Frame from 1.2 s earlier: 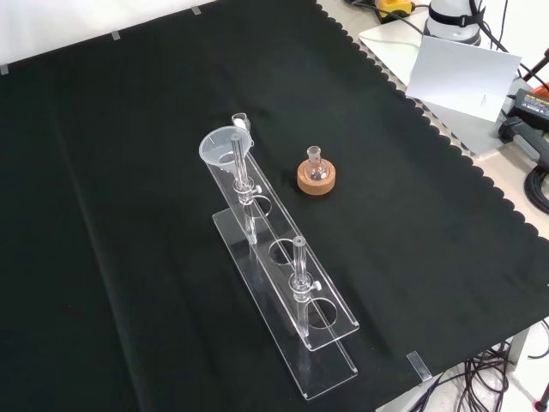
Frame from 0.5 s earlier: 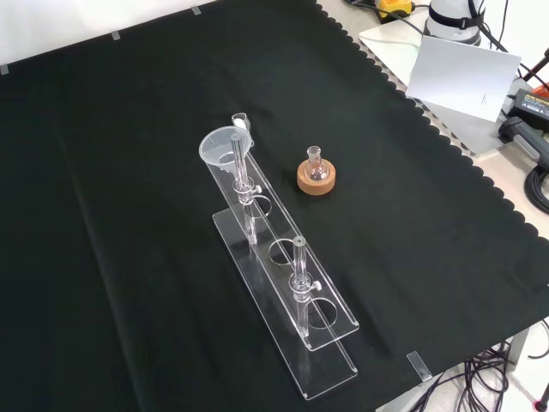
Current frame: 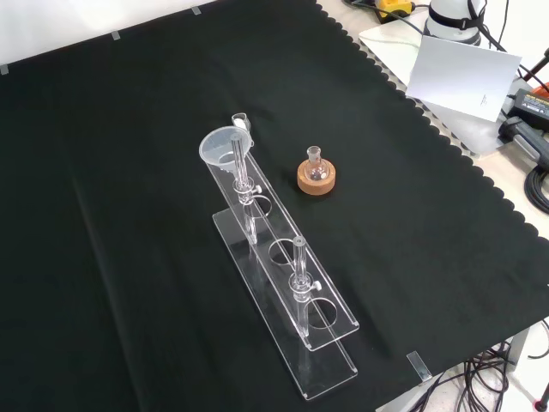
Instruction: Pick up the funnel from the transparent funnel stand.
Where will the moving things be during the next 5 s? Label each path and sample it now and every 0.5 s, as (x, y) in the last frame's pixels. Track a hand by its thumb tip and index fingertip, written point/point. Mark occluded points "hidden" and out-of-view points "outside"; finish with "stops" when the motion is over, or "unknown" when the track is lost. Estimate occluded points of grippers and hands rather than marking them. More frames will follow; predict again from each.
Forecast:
white five-fingered robot hand: outside (298, 16)/(196, 12) (290, 49)/(196, 57) (283, 72)/(187, 82) (275, 95)/(179, 108) (277, 118)/(181, 138) (279, 136)/(185, 159) (276, 149)/(185, 172) (272, 153)/(186, 176) (268, 152)/(189, 175) (262, 151)/(193, 173)

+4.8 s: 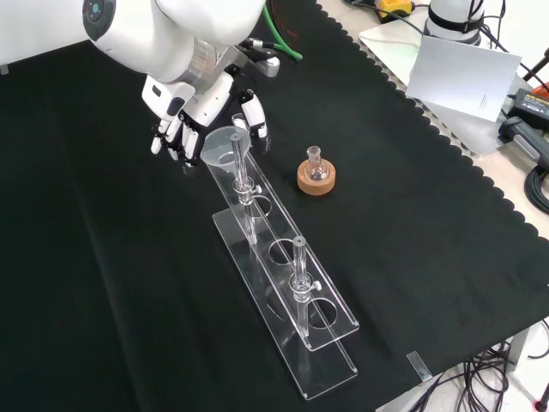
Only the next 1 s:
translucent plastic funnel: (227, 148) (227, 145) (226, 136)
white five-fingered robot hand: (264, 151)/(191, 175) (259, 150)/(195, 171) (258, 143)/(196, 161)

